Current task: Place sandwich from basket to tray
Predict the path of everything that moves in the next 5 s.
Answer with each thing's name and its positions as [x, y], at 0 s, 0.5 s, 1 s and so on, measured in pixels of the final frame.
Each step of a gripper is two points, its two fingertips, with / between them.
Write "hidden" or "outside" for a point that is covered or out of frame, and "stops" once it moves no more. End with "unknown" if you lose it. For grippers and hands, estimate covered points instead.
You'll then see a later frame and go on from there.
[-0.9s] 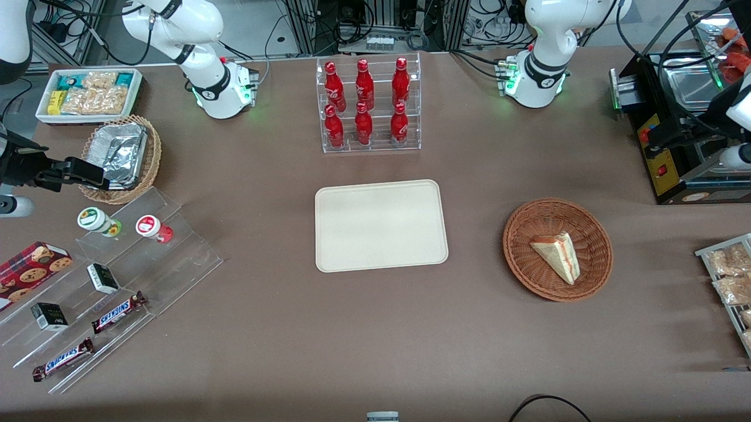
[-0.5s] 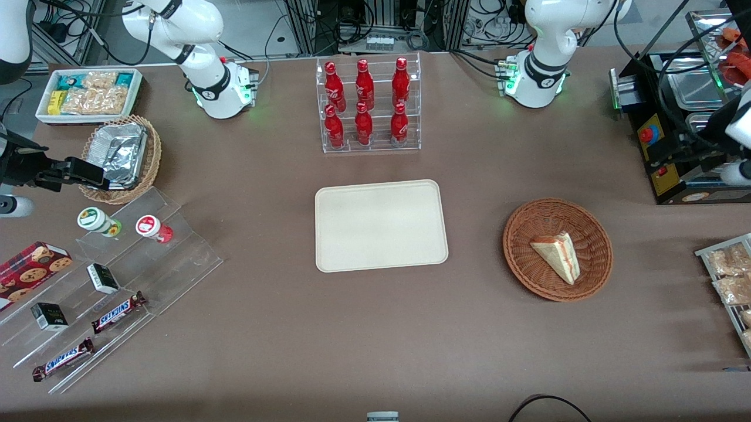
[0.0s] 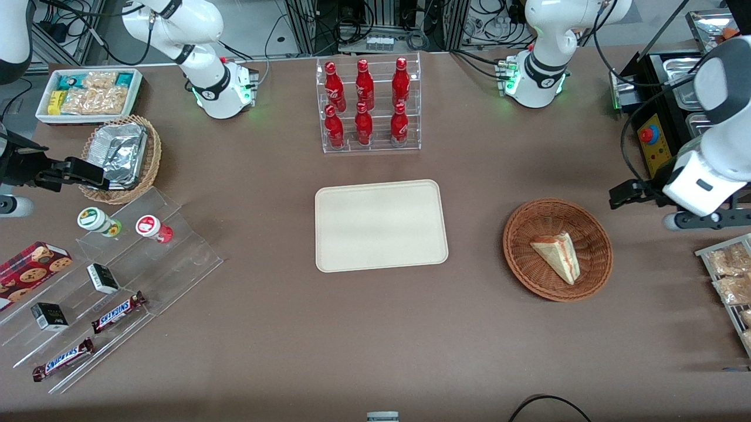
triangular sandwich: [559, 256] [559, 256] [559, 256] [559, 256] [559, 256] [559, 257] [558, 258] [536, 250] [477, 242] [434, 235] [395, 228]
gripper: [613, 205]/[656, 202] [590, 228]/[621, 213] [562, 243]/[587, 226] [554, 250]/[578, 233] [550, 255]/[574, 238] [551, 253]/[567, 242] [555, 252]/[561, 248] [546, 241]/[551, 238] [476, 225]/[482, 224] [411, 216]/[416, 216] [378, 212]/[383, 212]

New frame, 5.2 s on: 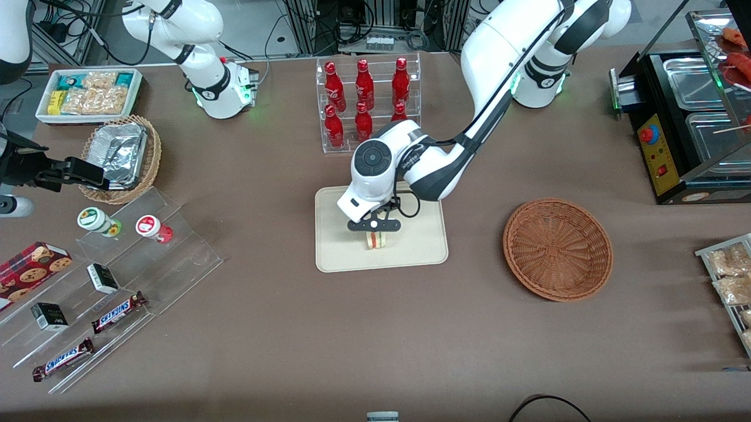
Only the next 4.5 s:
gripper: [372, 213]/[377, 213] [373, 217]/[378, 217] [364, 212]/[379, 212] [360, 210]/[392, 209] [407, 208]/[445, 201] [478, 192]/[521, 183] [548, 180]/[595, 173] [602, 166]/[651, 162] [616, 156]/[666, 154] [632, 157]/[682, 153]

